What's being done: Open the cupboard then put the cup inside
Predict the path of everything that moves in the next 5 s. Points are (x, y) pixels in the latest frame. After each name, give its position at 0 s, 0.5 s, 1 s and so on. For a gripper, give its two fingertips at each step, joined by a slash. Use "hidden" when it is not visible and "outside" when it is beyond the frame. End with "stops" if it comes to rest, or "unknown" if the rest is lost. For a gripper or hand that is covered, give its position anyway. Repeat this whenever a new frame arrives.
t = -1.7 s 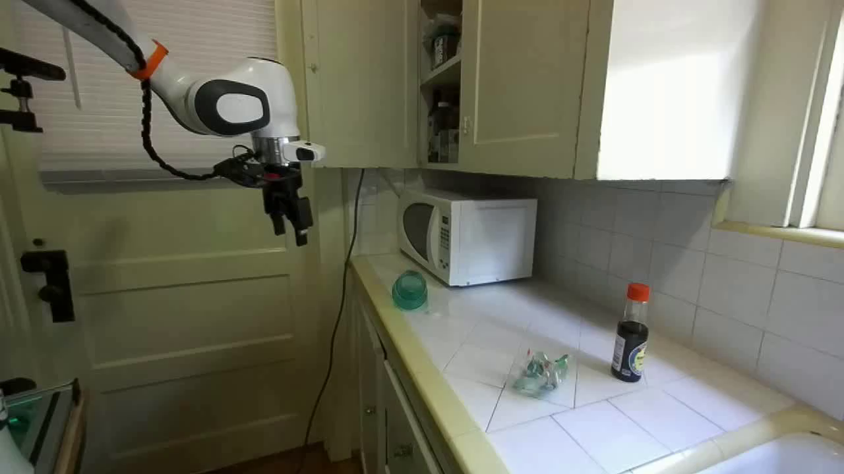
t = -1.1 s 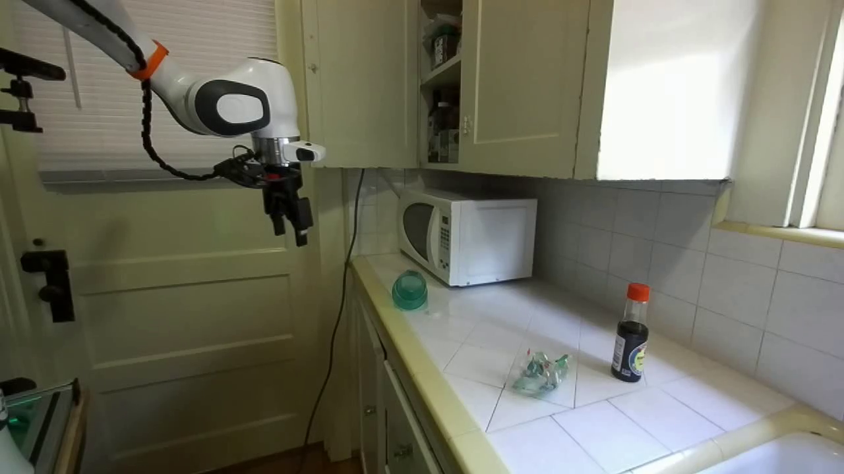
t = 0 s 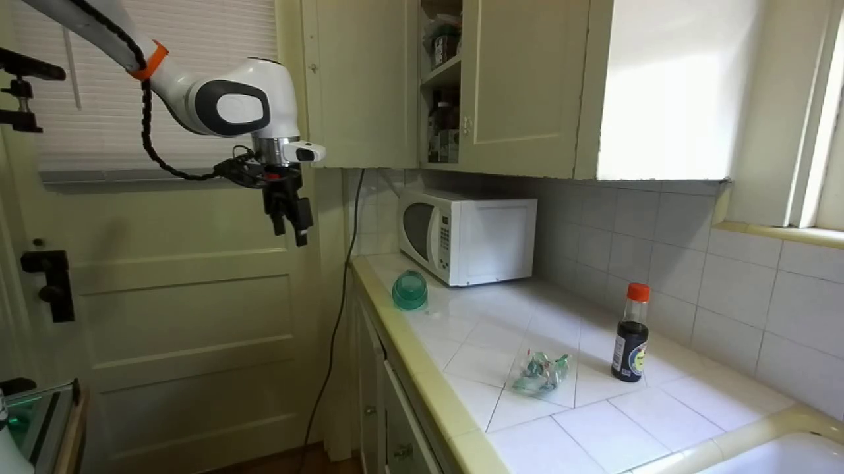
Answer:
gripper: (303, 246)/(282, 236) (303, 246)/(282, 236) (304, 244)/(283, 235) (328, 216)/(308, 213) (345, 155)/(330, 161) (352, 112)/(337, 123) (353, 115)/(338, 125) (360, 94)/(344, 107) outside outside outside

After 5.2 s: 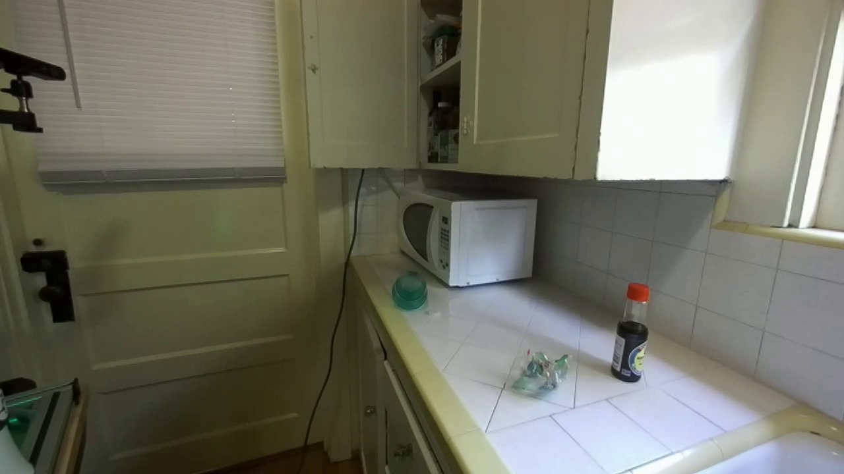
cream cupboard door: (524, 84) (524, 84) (524, 84) (524, 84) (524, 84) (524, 84) (524, 84) (524, 84) (524, 84) (515, 84) (488, 85)

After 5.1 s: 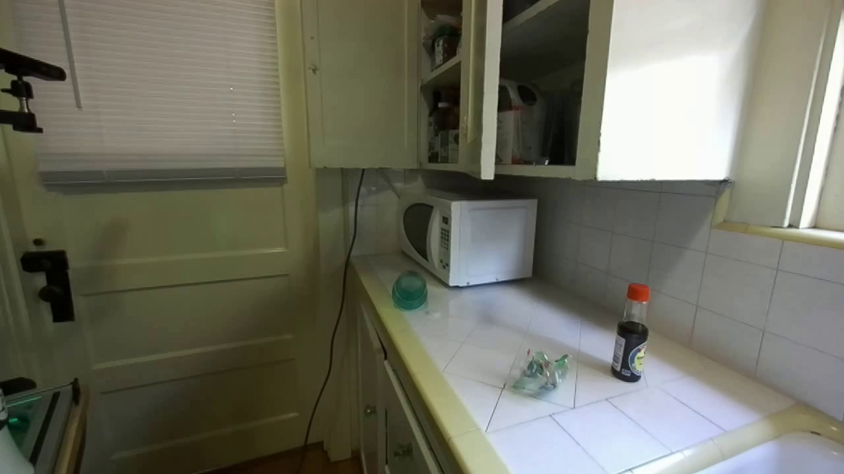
cream cupboard door: (484, 86) (448, 86) (435, 86) (435, 86) (435, 86) (435, 86) (435, 86) (435, 86) (435, 86) (429, 86) (414, 85)

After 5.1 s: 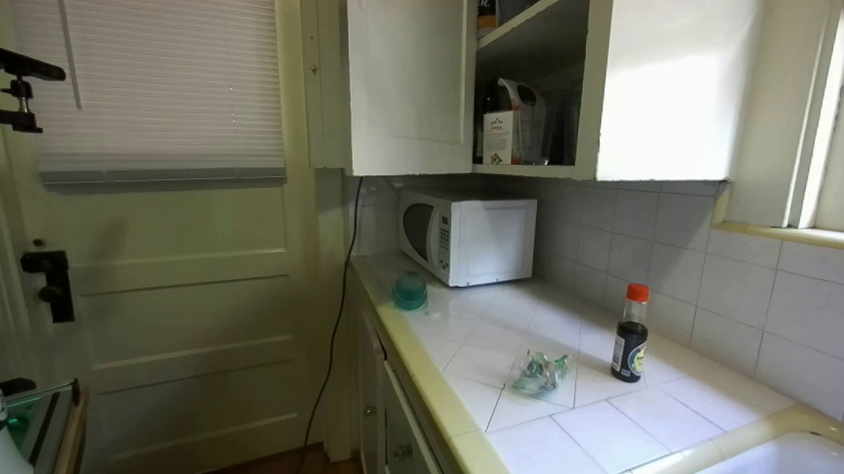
cream cupboard door: (410, 84) (402, 84) (393, 84) (386, 84) stops
gripper: outside outside outside outside outside (475, 54)/(432, 65) (446, 113)/(420, 112) (415, 146)/(401, 138) (414, 149)/(401, 140) (393, 206)/(383, 183) (396, 243)/(382, 210)

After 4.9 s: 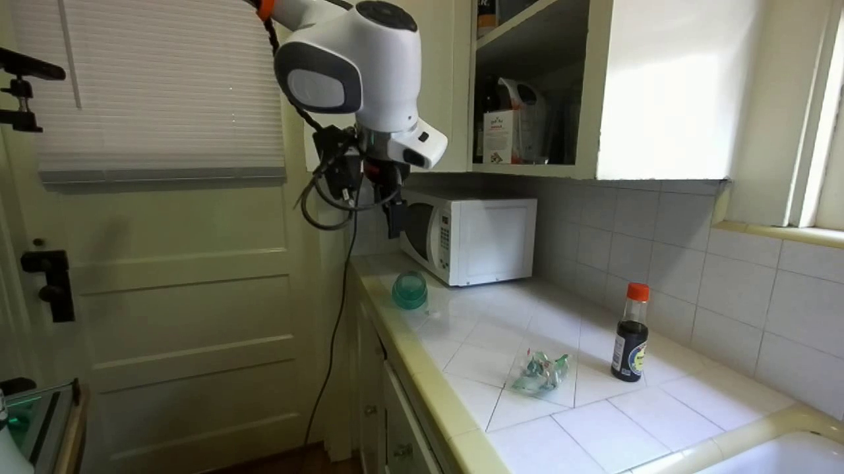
translucent green cup: (410, 291) (410, 291) (410, 291) (410, 291) (410, 291) (410, 291) (412, 285) (415, 282) (409, 286) (397, 267) (408, 259)
gripper: (393, 238)/(379, 206) (400, 263)/(387, 230) (401, 276)/(388, 243) (418, 294)/(405, 262) (412, 285)/(401, 253) (406, 286)/(399, 260) (405, 278)/(403, 270) (412, 268)/(411, 266) (401, 265)/(400, 263) (387, 248)/(387, 247) (395, 244)/(393, 244)

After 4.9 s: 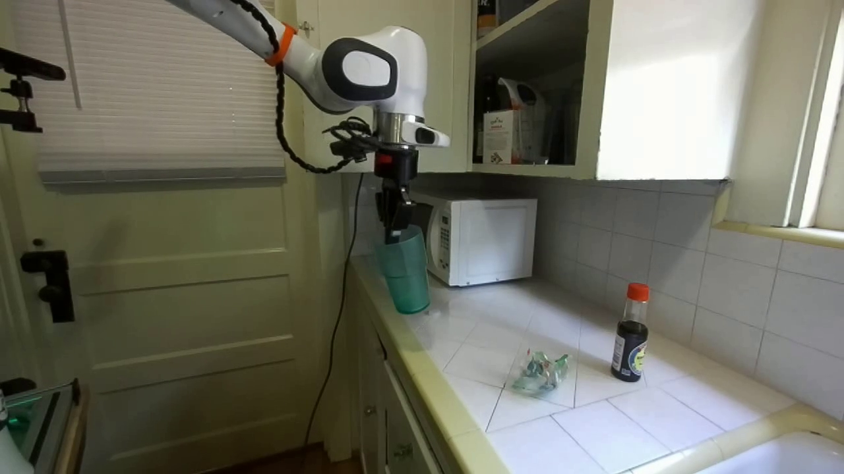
translucent green cup: (405, 270) (425, 187) (436, 148) (422, 152) (431, 130) (454, 99) (466, 91) (486, 105) (507, 100) (518, 91) (521, 90)
gripper: (393, 249)/(391, 248) (402, 176)/(399, 177) (418, 125)/(415, 126) (402, 135)/(399, 135) (408, 117)/(404, 118) (425, 70)/(420, 71) (442, 72)/(437, 73) (463, 87)/(459, 87) (494, 84)/(491, 83) (520, 65)/(518, 65) (521, 69)/(520, 69)

